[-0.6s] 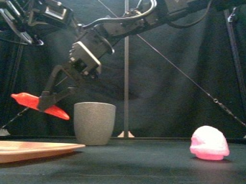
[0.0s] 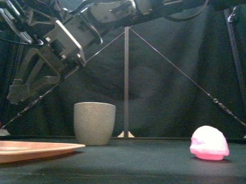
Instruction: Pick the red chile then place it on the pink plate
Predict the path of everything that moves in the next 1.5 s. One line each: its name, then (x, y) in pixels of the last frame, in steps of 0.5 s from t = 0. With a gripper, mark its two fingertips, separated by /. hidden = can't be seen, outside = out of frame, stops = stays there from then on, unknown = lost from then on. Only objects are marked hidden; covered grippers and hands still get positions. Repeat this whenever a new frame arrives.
red chile: (0, 124) (2, 141) hidden hidden
right gripper: (13, 103)/(8, 98) (71, 38)/(67, 33) (139, 5)/(136, 13) (190, 15)/(186, 24)

